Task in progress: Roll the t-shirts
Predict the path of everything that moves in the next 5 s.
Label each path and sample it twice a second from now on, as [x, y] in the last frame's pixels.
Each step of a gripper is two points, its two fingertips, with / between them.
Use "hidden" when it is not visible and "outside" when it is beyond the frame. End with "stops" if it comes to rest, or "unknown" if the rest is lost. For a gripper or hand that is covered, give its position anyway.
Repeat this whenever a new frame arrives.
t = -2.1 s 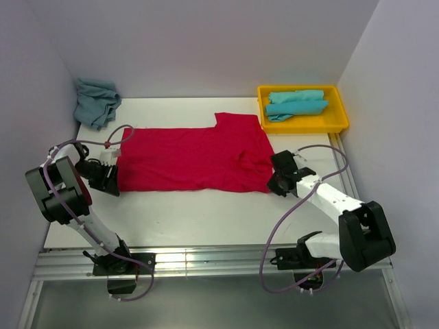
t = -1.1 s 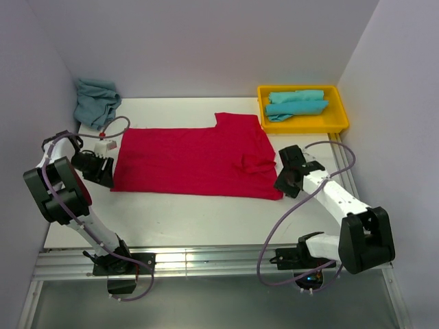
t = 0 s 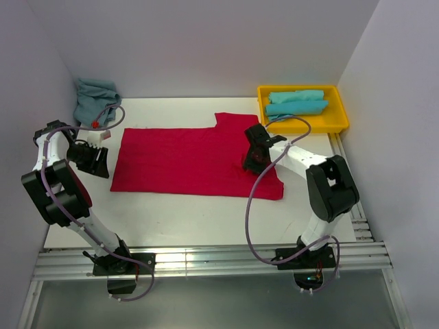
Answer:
robot's left gripper: [101, 173]/[109, 176] [101, 174]/[109, 176] [102, 175]/[109, 178] [103, 176]/[110, 179] [103, 176]/[110, 179] [103, 176]/[110, 179] [103, 176]/[110, 179] [102, 177]/[112, 180] [108, 186]/[117, 188] [112, 192]/[120, 193] [115, 189]/[123, 188]
robot's right gripper: [246, 170]/[253, 173] [239, 160]/[246, 162] [234, 156]/[239, 157] [234, 157]/[241, 159] [232, 155]/[237, 157] [231, 154]/[232, 154] [228, 153]/[234, 154] [237, 137]/[249, 140] [266, 185]/[278, 192] [276, 196]/[287, 205] [275, 190]/[284, 198]

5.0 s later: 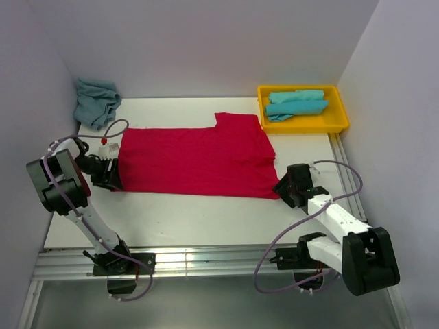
red t-shirt: [202, 159] [201, 159] [200, 158] [200, 158] [201, 159] [197, 164] [191, 175] [189, 182] stops
robot's left gripper: [115, 189]/[123, 188] [114, 189]/[123, 187] [97, 180]/[110, 181] [107, 184]/[117, 185] [119, 185]/[120, 185] [110, 187]/[110, 187] [101, 203]/[101, 203] [88, 203]/[96, 203] [77, 154]/[86, 155] [106, 149]/[114, 149] [113, 147]/[119, 147]
robot's right gripper: [275, 190]/[284, 198] [273, 187]/[280, 193] [272, 185]/[278, 191] [271, 184]/[278, 189] [275, 190]/[277, 192] [276, 195]/[276, 195] [267, 210]/[267, 210] [262, 215]/[271, 220] [249, 163]/[260, 169] [243, 132]/[253, 136] [245, 138]/[255, 142]

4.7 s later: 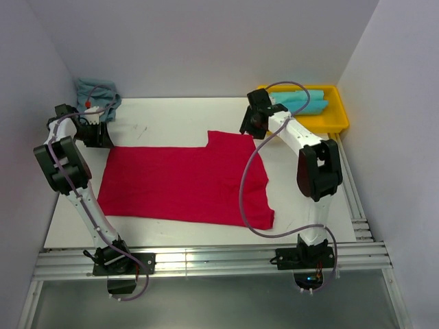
red t-shirt: [189, 182] [189, 182] [189, 182] [189, 182] [189, 182] [189, 182] [188, 184] [186, 188] [186, 192] stops
robot's left gripper: [107, 147]/[114, 147] [114, 147]/[118, 147] [117, 147]/[117, 147] [118, 147]/[118, 147] [119, 148]/[119, 148] [116, 143]/[116, 143] [113, 146]/[113, 146] [110, 153]/[110, 153] [107, 160]/[107, 160] [105, 166]/[105, 166] [108, 176]/[108, 176]
robot's right gripper: [244, 133]/[254, 137] [246, 136]/[256, 139] [247, 134]/[258, 137] [246, 134]/[256, 136] [249, 137]/[249, 137] [251, 130]/[251, 130] [251, 140]/[251, 140] [258, 155]/[258, 155] [261, 168]/[261, 168] [263, 179]/[263, 179] [261, 186]/[261, 186]

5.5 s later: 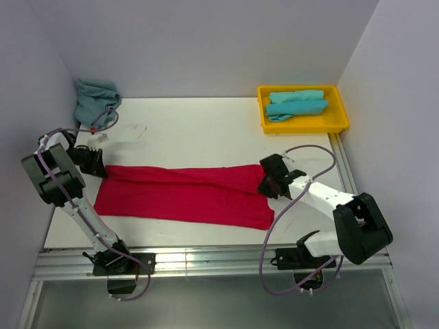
robot's left gripper: [107, 177]/[107, 177] [102, 178]/[102, 178] [103, 183]/[104, 183] [96, 178]/[102, 180] [95, 178]/[101, 180] [93, 174]/[99, 176] stops
robot's right gripper: [261, 192]/[261, 192] [260, 191]/[260, 191] [260, 194]/[262, 196] [260, 189]/[266, 193] [250, 169]/[257, 172] [249, 172]/[256, 175] [252, 172]/[252, 172] [248, 183]/[248, 183] [242, 201]/[246, 202] [241, 194]/[246, 196] [231, 180]/[236, 181]

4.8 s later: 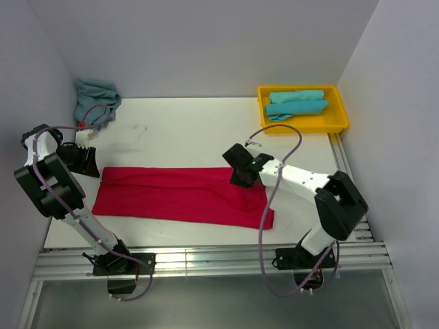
robot's right gripper: [235, 182]/[239, 183] [227, 180]/[233, 182] [229, 183]/[229, 183] [219, 195]/[219, 195] [221, 194]/[225, 195] [227, 178]/[233, 180] [228, 181]/[228, 182] [224, 189]/[224, 189] [216, 202]/[216, 202] [214, 208]/[219, 208] [245, 192]/[259, 198]

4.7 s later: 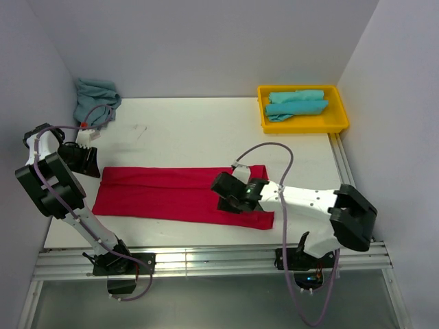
red t-shirt: [186, 195] [186, 195] [186, 195] [187, 194] [210, 192] [237, 189] [242, 188] stops
robot's left gripper: [94, 174]/[100, 176] [96, 173]/[104, 175] [100, 171]/[107, 174] [101, 171]/[108, 173] [104, 170]/[110, 172] [112, 167]/[119, 169] [140, 162]/[146, 164] [152, 167]/[156, 168] [147, 175]/[152, 178] [152, 180]/[157, 183] [157, 179]/[162, 183]
robot's right gripper: [220, 205]/[227, 207] [258, 189]/[273, 198] [254, 192]/[268, 199] [260, 195]/[260, 195] [288, 188]/[288, 188] [313, 180]/[320, 186] [269, 171]/[276, 175] [195, 176]/[200, 177] [183, 180]/[187, 181] [179, 178]/[183, 179] [180, 180]/[184, 181]

